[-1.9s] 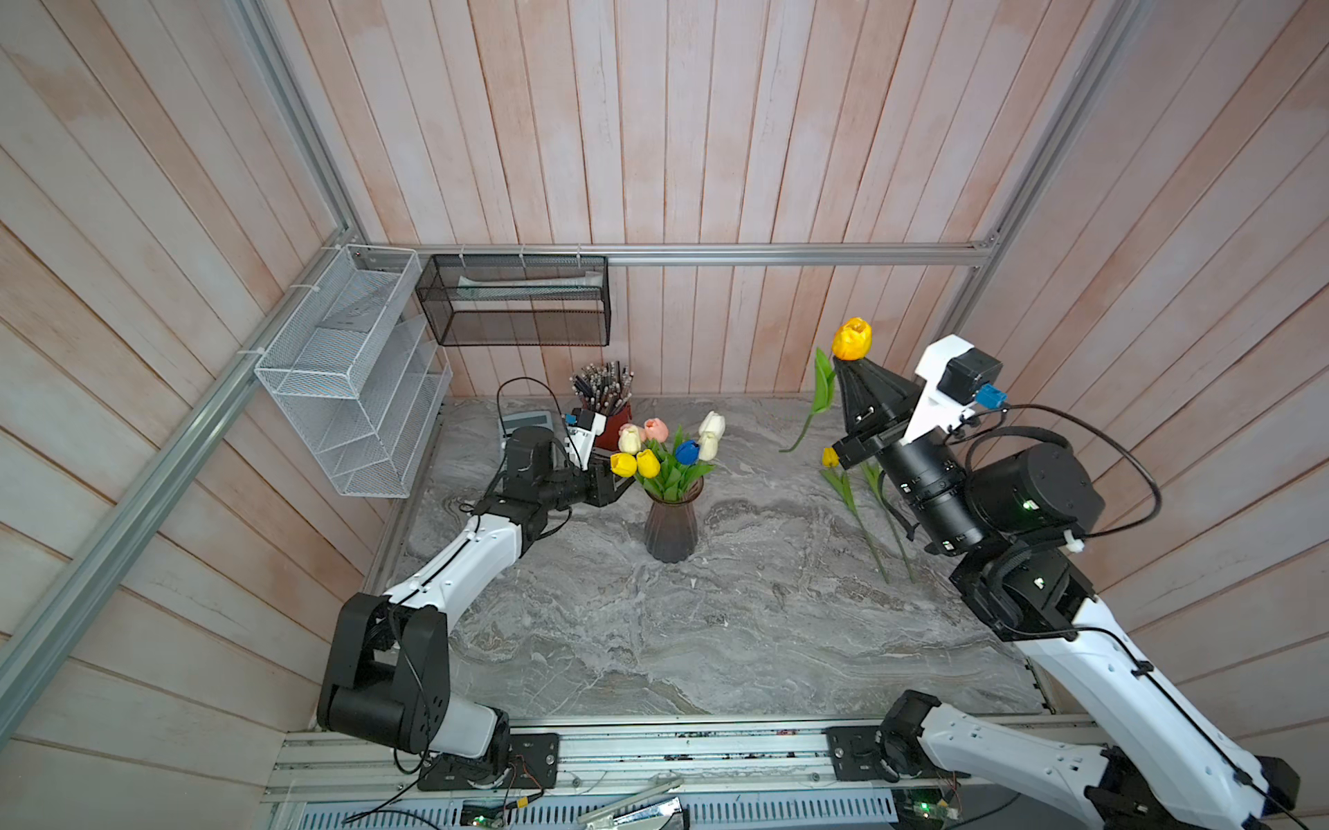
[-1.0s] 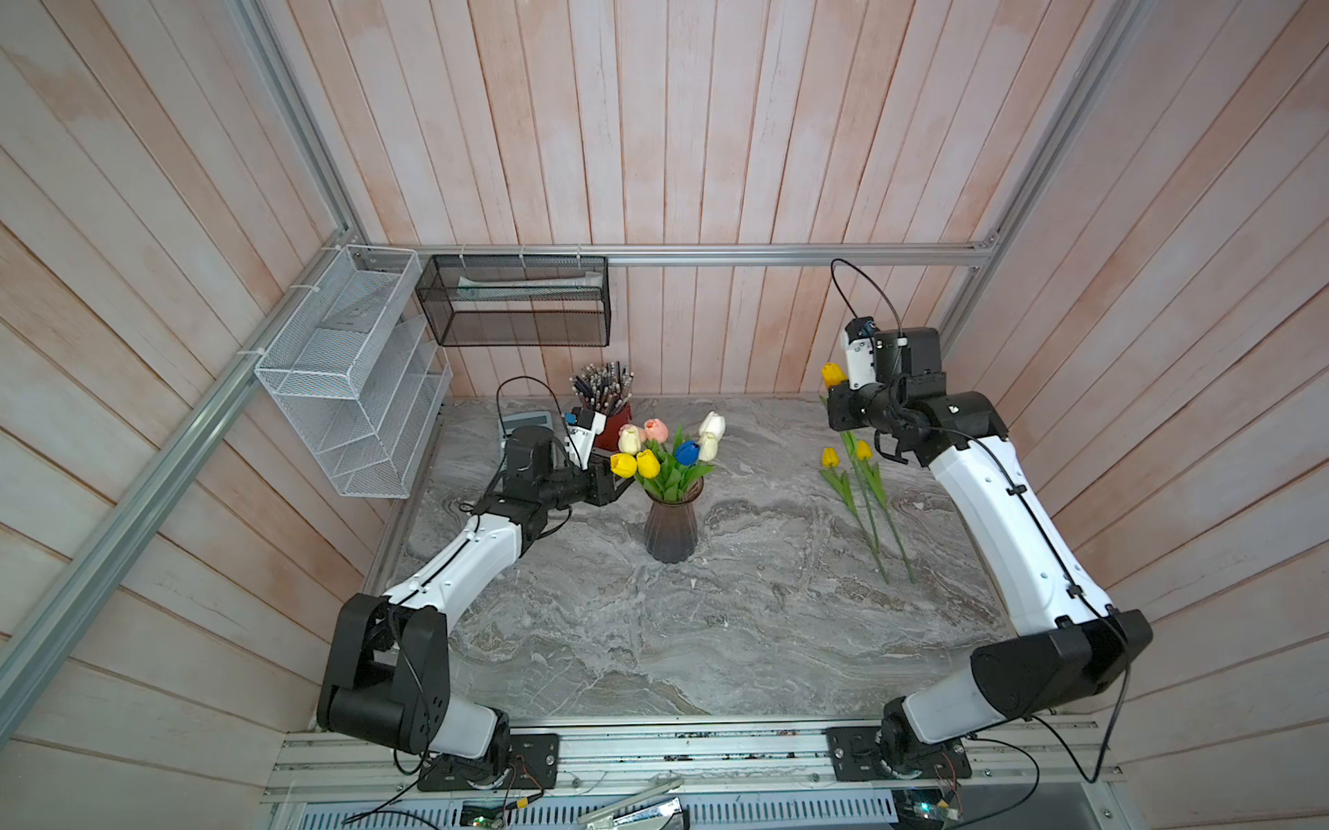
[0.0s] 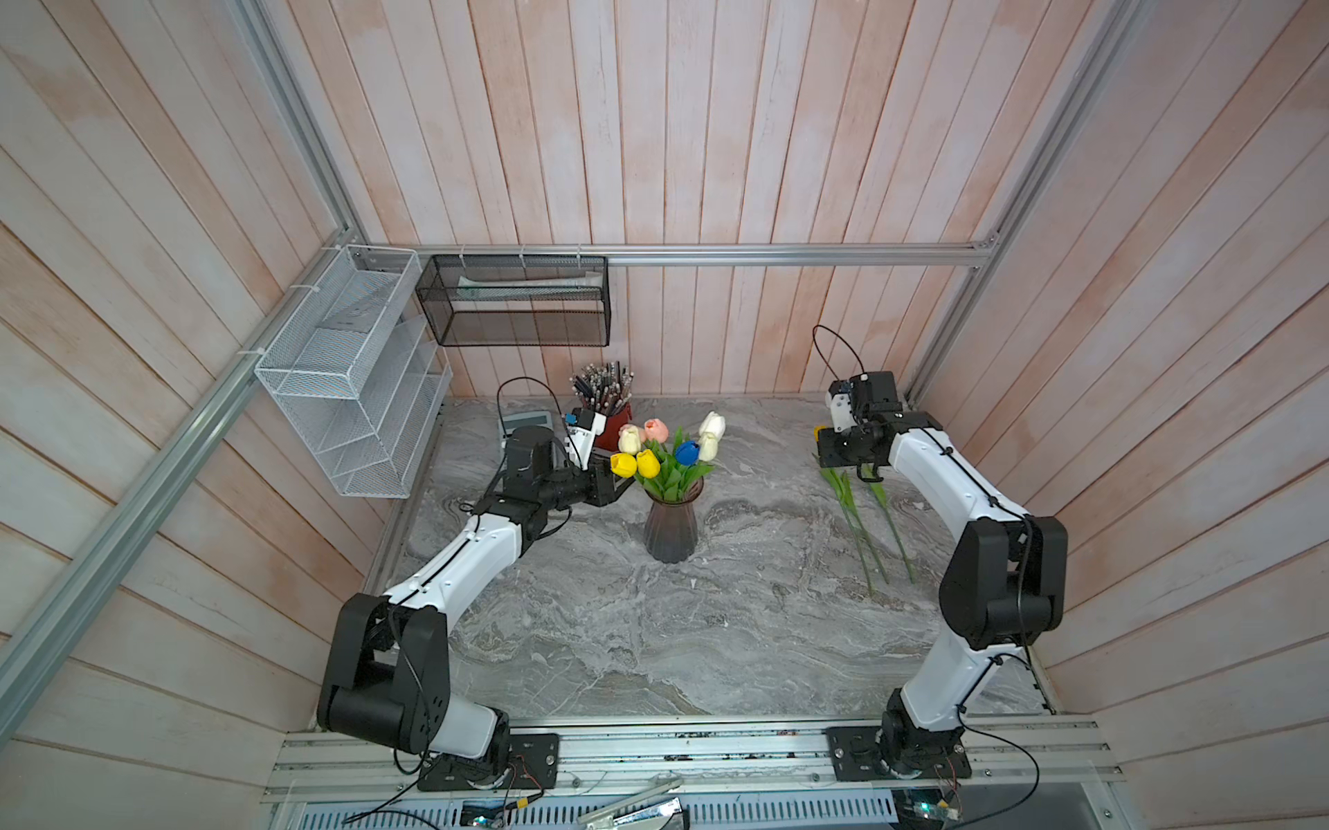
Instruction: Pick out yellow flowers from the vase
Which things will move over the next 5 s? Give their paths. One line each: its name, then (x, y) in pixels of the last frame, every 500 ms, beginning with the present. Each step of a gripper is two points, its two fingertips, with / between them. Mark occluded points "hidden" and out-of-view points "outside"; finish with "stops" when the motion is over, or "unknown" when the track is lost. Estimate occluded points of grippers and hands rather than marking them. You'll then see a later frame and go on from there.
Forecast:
robot's right gripper: (826, 451)/(828, 451) (817, 468)/(818, 468) (814, 472)/(815, 472) (810, 469)/(815, 468) (804, 463)/(815, 462) (797, 438)/(811, 429) (722, 484)/(728, 470) (669, 495)/(673, 489) (662, 485)/(666, 480) (654, 482)/(660, 475) (649, 480)/(654, 475)

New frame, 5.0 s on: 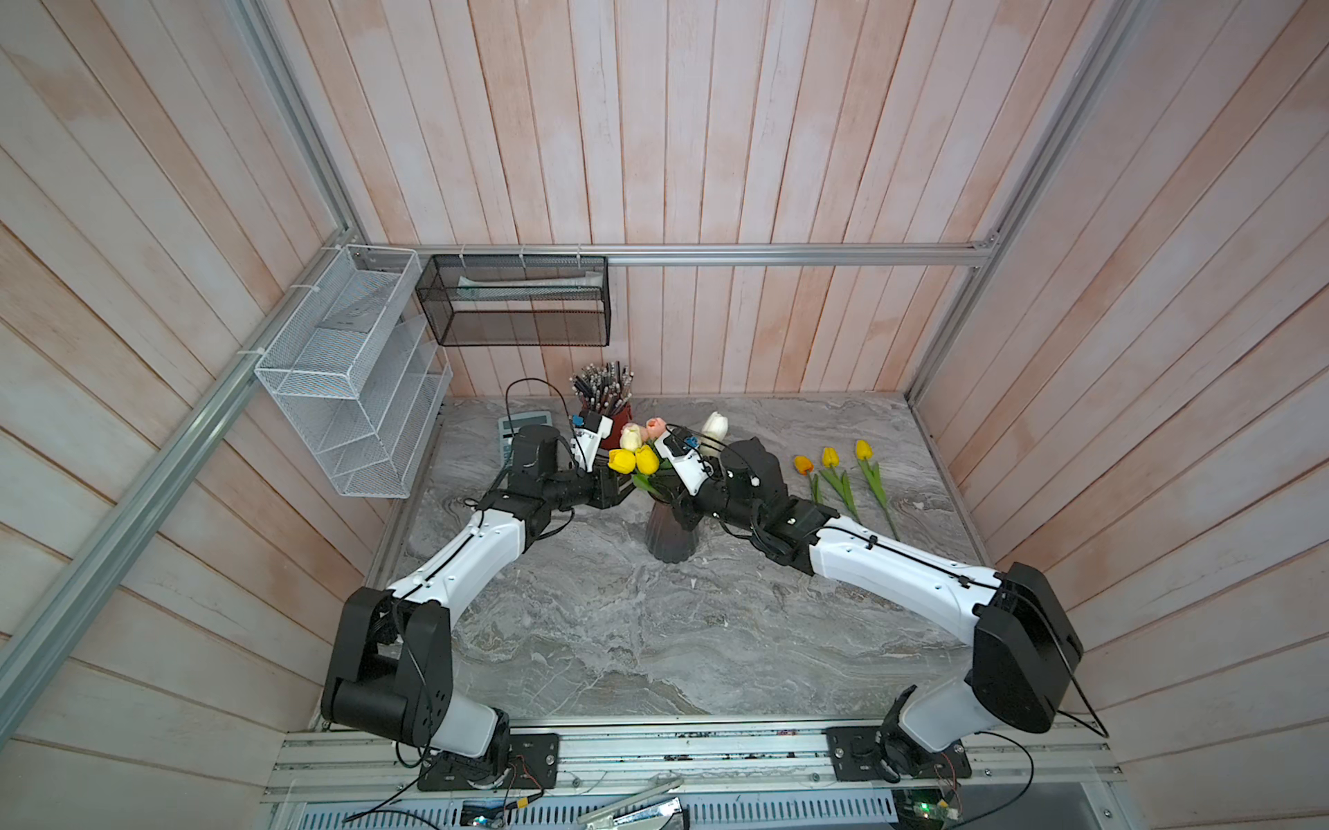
yellow tulip: (660, 492) (662, 486) (667, 477) (676, 468) (689, 459) (714, 448) (743, 436) (783, 416) (826, 387) (824, 404) (829, 459)
robot's left gripper: (631, 474)/(645, 477) (631, 474)/(645, 477) (631, 474)/(645, 477) (631, 474)/(644, 477) (630, 473)/(643, 476) (629, 472)/(643, 475) (627, 469)/(641, 472) (623, 466)/(638, 469) (621, 465)/(636, 467) (613, 462)/(628, 465) (593, 468)/(611, 469)
robot's right gripper: (649, 480)/(654, 475) (652, 473)/(653, 471) (660, 461)/(661, 460) (669, 452)/(670, 451) (690, 437)/(691, 436) (719, 426)/(720, 425) (750, 415)/(751, 414) (800, 388)/(801, 387) (838, 350)/(840, 350) (823, 370)/(824, 370) (822, 429)/(823, 429)

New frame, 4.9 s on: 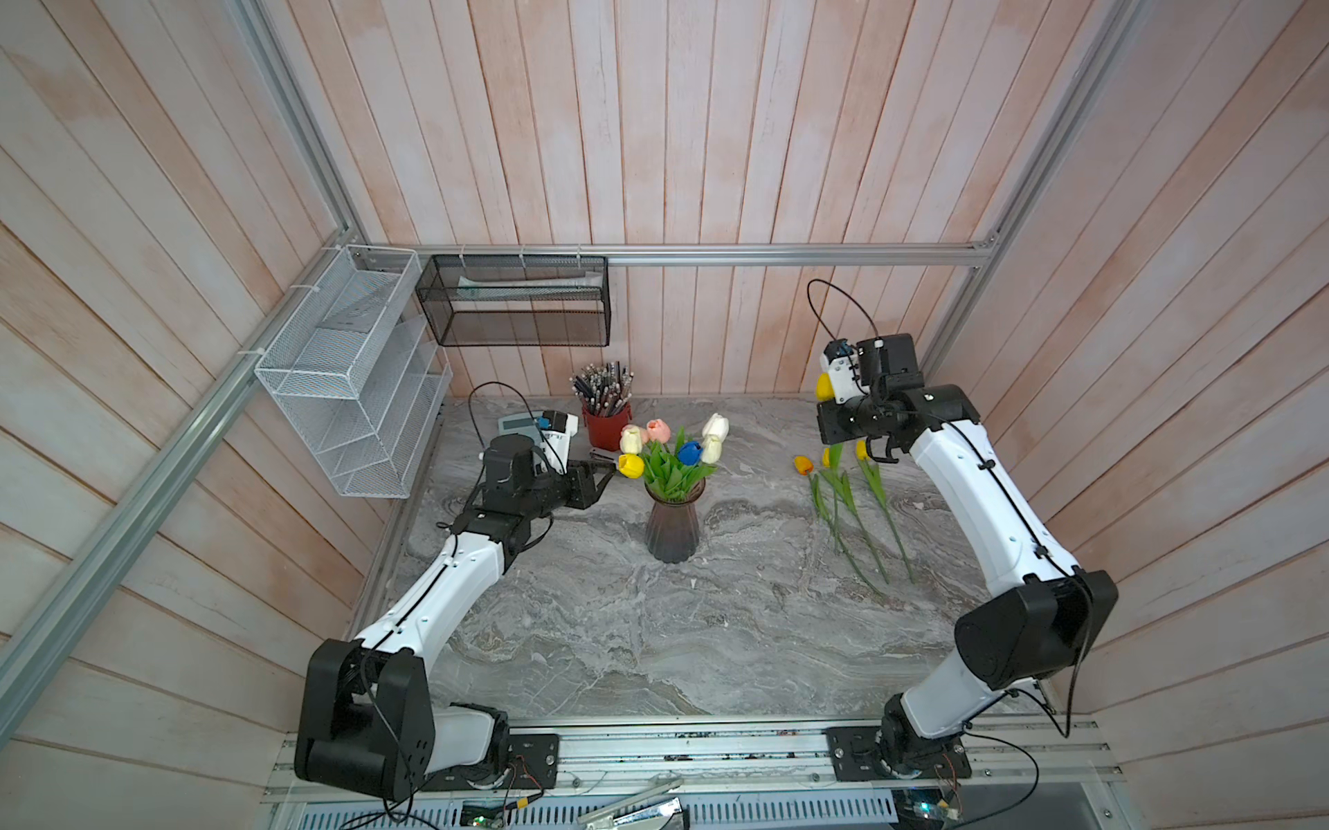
yellow tulip: (831, 452) (821, 485) (812, 515) (813, 530) stops
robot's left gripper: (597, 466)/(614, 468) (590, 467)/(608, 469) (587, 471)/(606, 473) (584, 472)/(605, 475) (589, 477)/(608, 482) (620, 496)/(633, 508) (638, 492)/(646, 500) (636, 477)/(645, 486) (638, 470)/(647, 479) (642, 466)/(648, 472) (641, 459)/(647, 464)
robot's right gripper: (824, 419)/(825, 419) (799, 472)/(800, 472) (793, 481)/(794, 480) (790, 490)/(796, 489) (787, 466)/(805, 463) (788, 443)/(810, 434) (788, 451)/(809, 440) (790, 454)/(811, 443) (790, 458)/(812, 446) stops

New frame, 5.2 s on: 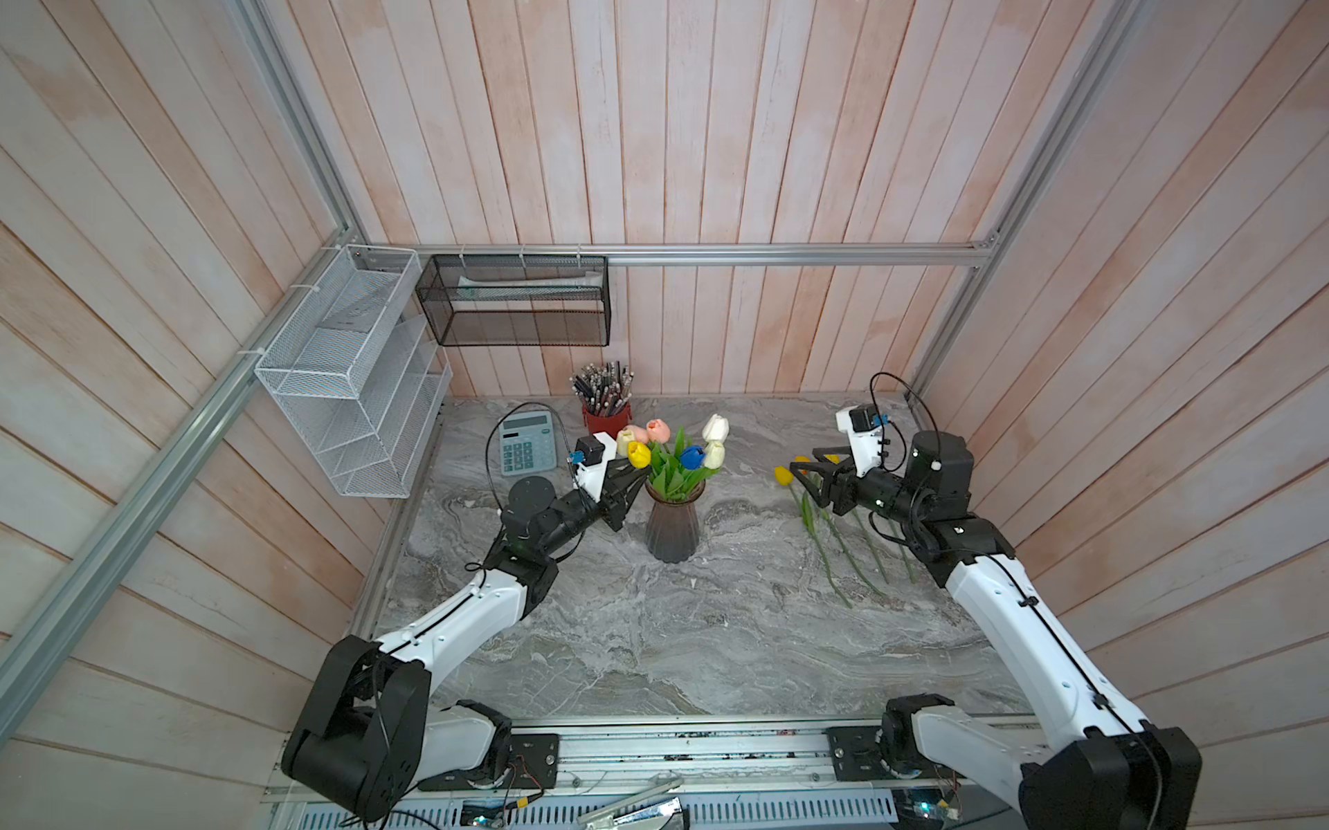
yellow tulip: (658, 488) (660, 490) (658, 486) (655, 476) (650, 459) (636, 444) (636, 444) (661, 467) (673, 482) stops
robot's left gripper: (640, 459)/(650, 468) (648, 463)/(659, 472) (650, 460)/(652, 461) (647, 451)/(648, 452) (637, 420)/(638, 421) (620, 410)/(621, 411) (609, 394)/(610, 396) (658, 436)/(659, 437) (669, 448)/(669, 449) (672, 446)/(672, 447) (665, 433)/(673, 462)
robot's right gripper: (792, 465)/(814, 453) (793, 465)/(815, 453) (793, 467)/(815, 454) (793, 469)/(815, 457) (790, 475)/(810, 461) (786, 478)/(803, 460) (785, 479)/(796, 457) (729, 514)/(727, 485) (689, 527)/(687, 510) (685, 527)/(684, 522) (685, 525)/(685, 524)

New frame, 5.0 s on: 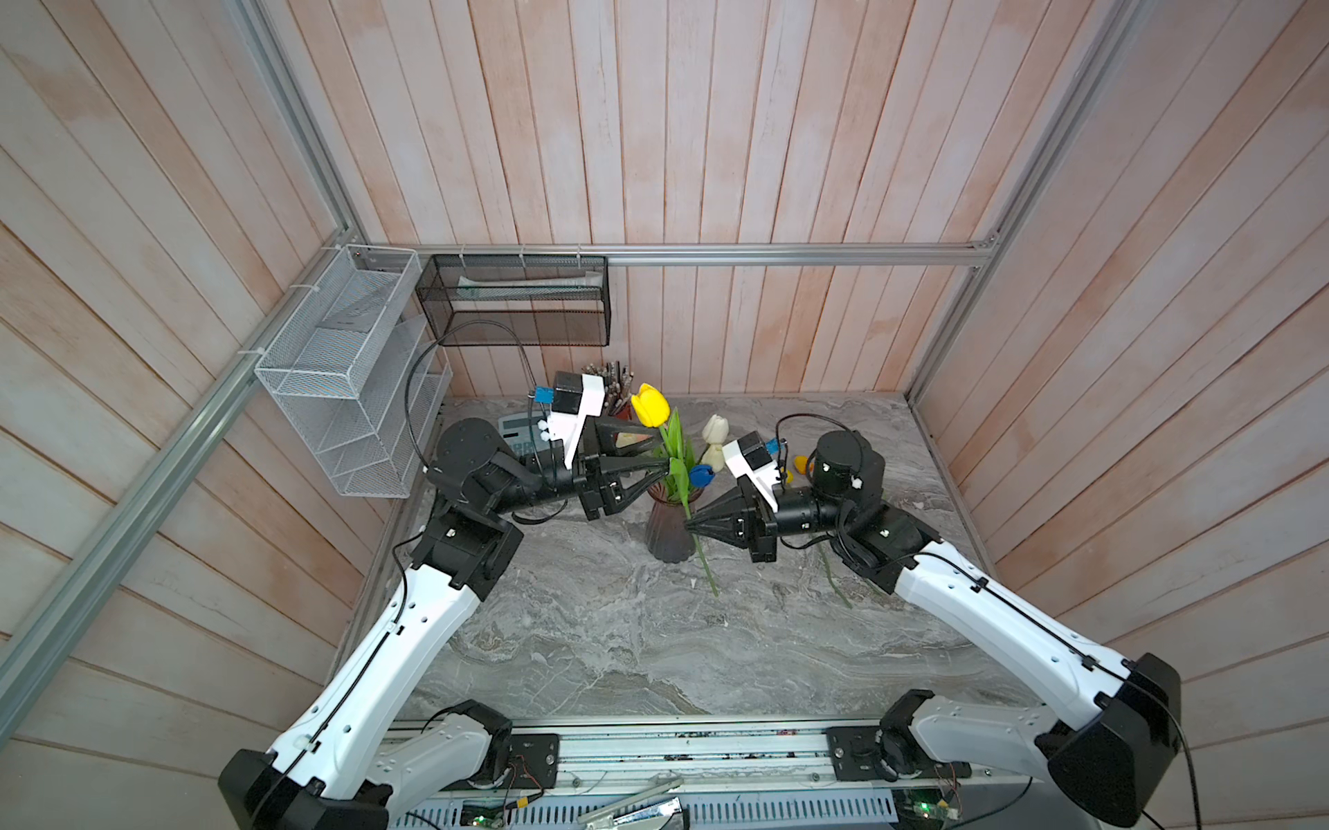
yellow tulip: (675, 475) (714, 445) (745, 455) (767, 471) (760, 500) (766, 517) (770, 524) stops
robot's left gripper: (665, 433)/(673, 462) (637, 445)/(654, 473) (584, 455)/(620, 477) (557, 471)/(603, 485) (549, 478)/(597, 490) (547, 481)/(596, 491) (538, 486)/(590, 492) (523, 484)/(577, 486) (470, 509)/(522, 499) (485, 520)/(536, 516) (489, 499)/(538, 496)
robot's right gripper: (686, 524)/(686, 523) (730, 476)/(731, 475) (775, 463)/(776, 462) (771, 500)/(772, 500) (766, 523)/(767, 523) (772, 537)/(773, 537) (776, 539)/(777, 538) (772, 515)/(795, 510) (829, 481)/(881, 481) (841, 511)/(892, 515) (846, 501)/(897, 505)

